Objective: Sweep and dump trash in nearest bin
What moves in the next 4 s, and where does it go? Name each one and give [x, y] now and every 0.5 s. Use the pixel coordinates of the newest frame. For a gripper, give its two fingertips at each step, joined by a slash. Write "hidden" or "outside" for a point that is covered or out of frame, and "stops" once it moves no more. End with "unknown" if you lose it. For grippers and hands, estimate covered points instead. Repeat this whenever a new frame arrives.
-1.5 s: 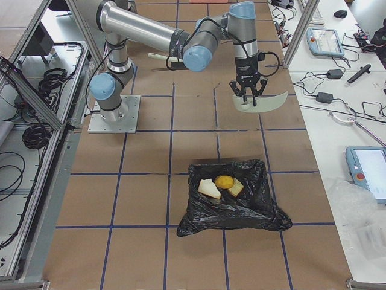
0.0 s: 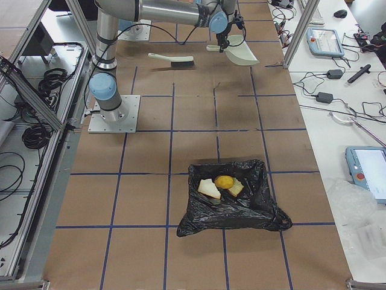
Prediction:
pale green dustpan: [238, 50] [238, 53] [238, 55] [238, 59] stops
robot's right gripper: [219, 49]/[221, 52] [216, 49]/[217, 53] [219, 50]/[219, 54] [220, 55]/[220, 58] [220, 52]/[221, 60] [217, 46]/[219, 56] [212, 47]/[215, 57] [199, 44]/[201, 55] [197, 42]/[199, 53]

